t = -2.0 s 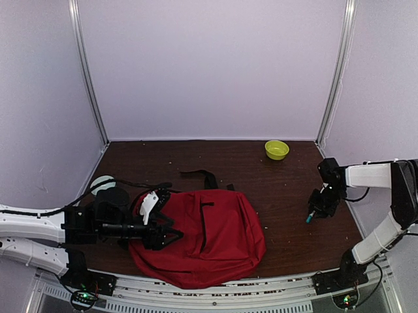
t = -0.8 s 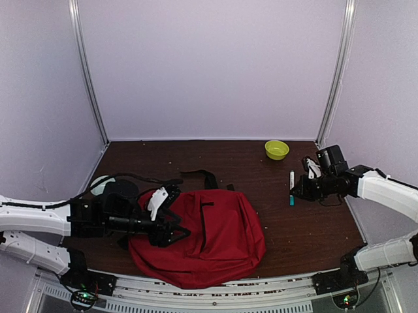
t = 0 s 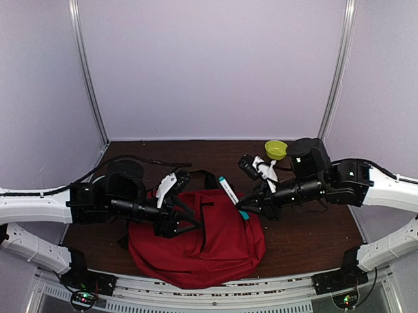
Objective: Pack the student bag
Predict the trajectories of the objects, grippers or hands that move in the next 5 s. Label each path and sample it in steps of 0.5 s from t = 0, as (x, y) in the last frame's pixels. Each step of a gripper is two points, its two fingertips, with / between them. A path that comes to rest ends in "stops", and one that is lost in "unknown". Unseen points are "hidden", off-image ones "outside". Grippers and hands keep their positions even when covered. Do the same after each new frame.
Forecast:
white marker with teal cap: (234, 198) (221, 220) (218, 233) (218, 233) (218, 231) (208, 222) (187, 215) (179, 220) (188, 220) (201, 221) (208, 222)
left gripper: (201, 225)/(194, 213) (202, 225)/(199, 214) (205, 226)/(205, 218) (206, 227)/(206, 222) (207, 225)/(207, 220) (198, 218)/(198, 214) (182, 215)/(183, 211) (176, 221)/(176, 217) (182, 220)/(183, 217) (191, 220)/(191, 217) (197, 221)/(197, 218)
right gripper: (236, 205)/(238, 208) (225, 226)/(228, 229) (221, 236)/(223, 239) (221, 236)/(224, 239) (220, 235)/(232, 240) (222, 222)/(252, 235) (226, 207)/(252, 223) (226, 203)/(251, 220) stops

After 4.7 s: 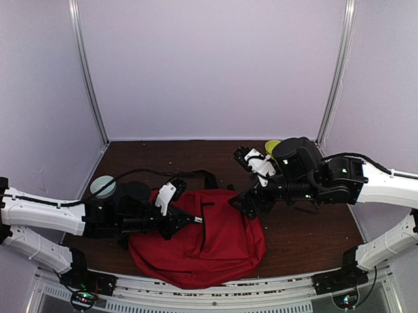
white marker with teal cap: (204, 221) (210, 223) hidden (215, 233) hidden hidden hidden hidden hidden hidden hidden
left gripper: (194, 220)/(194, 217) (198, 222)/(198, 219) (202, 227)/(202, 224) (204, 236)/(202, 232) (207, 242)/(206, 238) (209, 246)/(208, 240) (206, 248)/(203, 238) (199, 231)/(193, 221) (196, 206)/(191, 200) (196, 198)/(192, 191) (191, 199)/(188, 192)
right gripper: (229, 202)/(252, 218) (229, 202)/(252, 218) (229, 202)/(252, 218) (229, 202)/(252, 218) (229, 202)/(252, 218) (229, 201)/(253, 218) (229, 199)/(252, 217) (226, 206)/(249, 222) (215, 211)/(239, 224) (207, 208)/(230, 219) (205, 208)/(226, 220)

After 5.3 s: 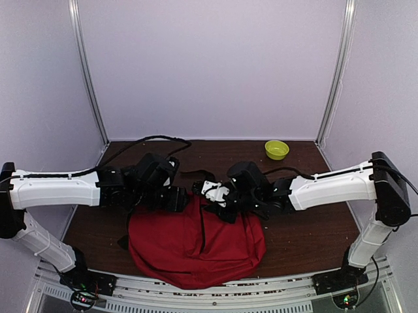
left gripper: (187, 202)/(185, 195) (188, 201)/(187, 195) (190, 200)/(189, 194) (199, 198)/(197, 192) (200, 198)/(199, 193) (201, 198)/(200, 195) (200, 199)/(199, 196) (200, 199)/(199, 196) (200, 198)/(198, 195) (199, 198)/(198, 195) (198, 195)/(196, 191)
right gripper: (204, 208)/(224, 220) (203, 210)/(221, 222) (203, 210)/(222, 222) (204, 209)/(223, 221) (205, 210)/(218, 218) (207, 212)/(212, 215) (206, 224)/(210, 226) (206, 235)/(210, 237) (207, 244)/(212, 246) (209, 252)/(214, 255) (212, 252)/(222, 257)

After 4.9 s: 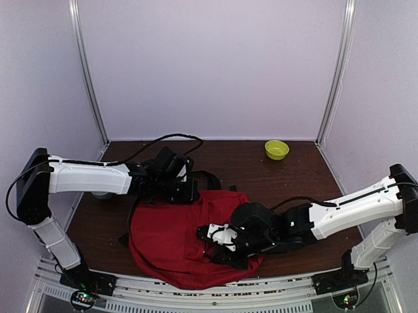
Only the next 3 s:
left gripper: (199, 198)/(198, 194) (192, 189)/(188, 183) (148, 192)/(145, 183) (104, 195)/(102, 183) (108, 189)/(107, 176) (109, 185)/(107, 171) (109, 185)/(107, 171)
right gripper: (211, 259)/(216, 261) (219, 233)/(242, 245) (264, 201)/(276, 214) (310, 168)/(309, 183) (320, 173)/(317, 188) (315, 165)/(312, 184) (315, 164)/(312, 183)

